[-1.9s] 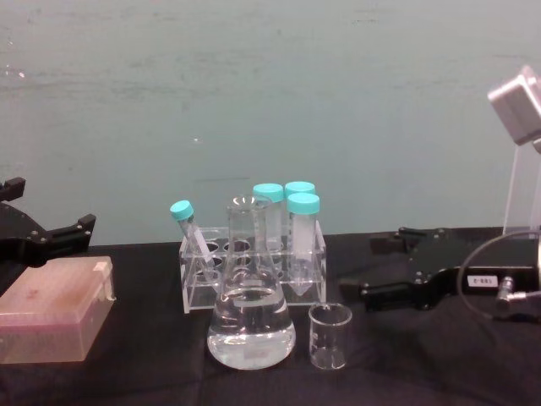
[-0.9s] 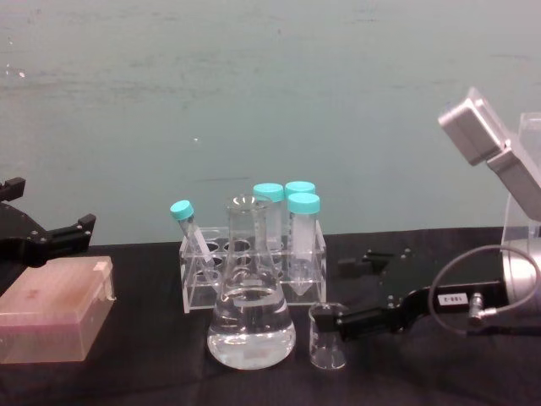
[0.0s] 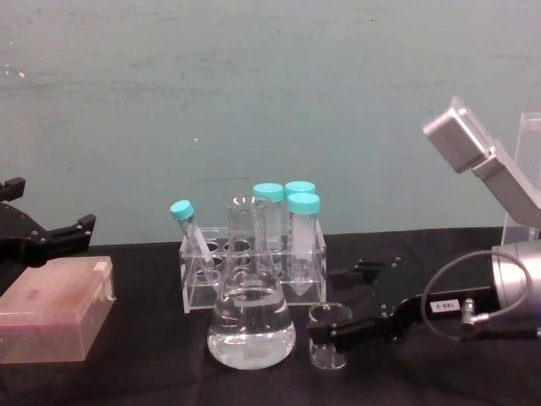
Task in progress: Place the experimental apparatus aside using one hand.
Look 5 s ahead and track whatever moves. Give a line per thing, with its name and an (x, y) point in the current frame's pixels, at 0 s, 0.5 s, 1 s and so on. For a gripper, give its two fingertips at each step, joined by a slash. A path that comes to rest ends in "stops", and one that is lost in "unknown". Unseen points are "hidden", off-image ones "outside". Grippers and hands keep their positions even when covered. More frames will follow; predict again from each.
small glass beaker: (329, 336) (329, 336) (329, 336) (329, 336) (329, 336) (329, 336) (328, 337) (330, 332) (338, 314) (357, 287) (370, 268)
robot's right gripper: (312, 329)/(333, 278) (309, 337)/(330, 286) (305, 341)/(325, 290) (305, 348)/(326, 296) (306, 347)/(326, 295) (306, 343)/(324, 297) (309, 333)/(321, 305) (309, 333)/(321, 305) (318, 308)/(331, 282) (337, 279)/(354, 256) (352, 259)/(372, 239)

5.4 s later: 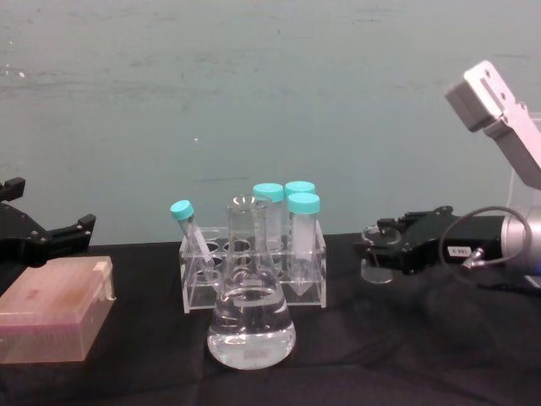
small glass beaker: (380, 255) (393, 240) (403, 234) (415, 227) (432, 228) (447, 229) (459, 229) (465, 232) (464, 233) (463, 234) (460, 237)
robot's right gripper: (360, 246)/(381, 227) (373, 229)/(397, 213) (383, 224)/(409, 210) (395, 218)/(422, 205) (411, 218)/(439, 205) (429, 217)/(458, 204) (439, 219)/(468, 206) (445, 222)/(473, 209) stops

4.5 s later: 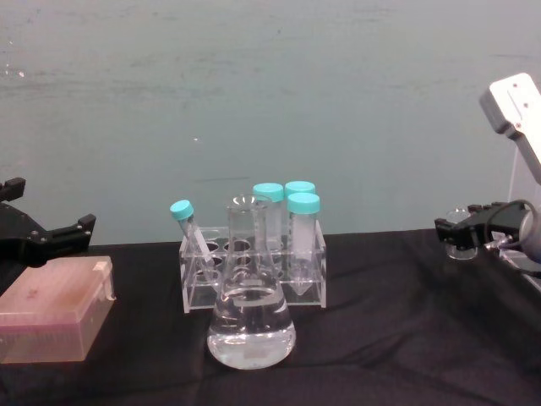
small glass beaker: (462, 234) (458, 238) (446, 253) (457, 255) stops
robot's right gripper: (442, 224)/(471, 212) (442, 224)/(471, 211) (435, 227)/(479, 208) (431, 229)/(484, 206) (431, 229)/(484, 206) (431, 227)/(484, 202) (420, 218)/(473, 191) (398, 215)/(448, 186) (378, 211)/(425, 180) (347, 215)/(391, 179) (320, 224)/(360, 185)

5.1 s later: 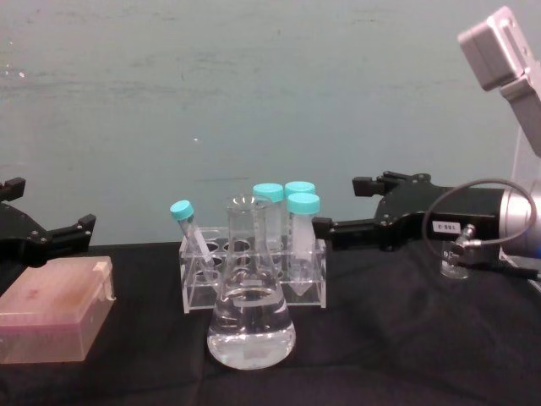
robot's right gripper: (316, 225)/(355, 186) (300, 230)/(335, 190) (286, 239)/(318, 198) (267, 244)/(298, 203) (248, 244)/(280, 204) (234, 242)/(266, 203) (228, 236)/(262, 199) (223, 235)/(257, 201) (222, 244)/(256, 210) stops

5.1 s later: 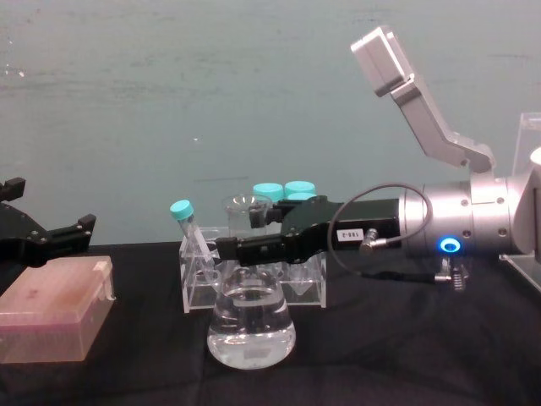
conical glass flask with clear liquid: (251, 292) (251, 291) (253, 288) (264, 274) (278, 262) (308, 257) (346, 254) (388, 249) (423, 246) (452, 254) (469, 253)
robot's right gripper: (221, 246)/(252, 214) (228, 238)/(245, 221) (230, 236)/(245, 221) (244, 210)/(260, 195) (259, 205)/(274, 190) (291, 199)/(306, 185) (327, 197)/(344, 182) (372, 191)/(391, 179) (410, 189)/(430, 178) (438, 199)/(460, 189) (462, 195)/(485, 185)

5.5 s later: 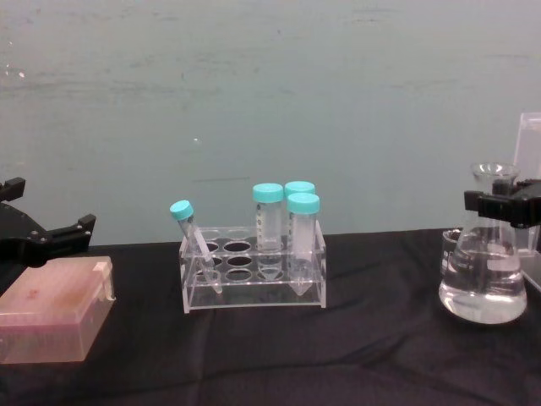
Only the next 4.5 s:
robot's right gripper: (472, 198)/(495, 189) (471, 203)/(495, 194) (470, 206)/(493, 197) (471, 209)/(494, 201) (471, 210)/(493, 201) (465, 216)/(498, 203) (457, 218)/(508, 199) (457, 217)/(508, 198) (460, 213)/(511, 194) (463, 212)/(514, 194)

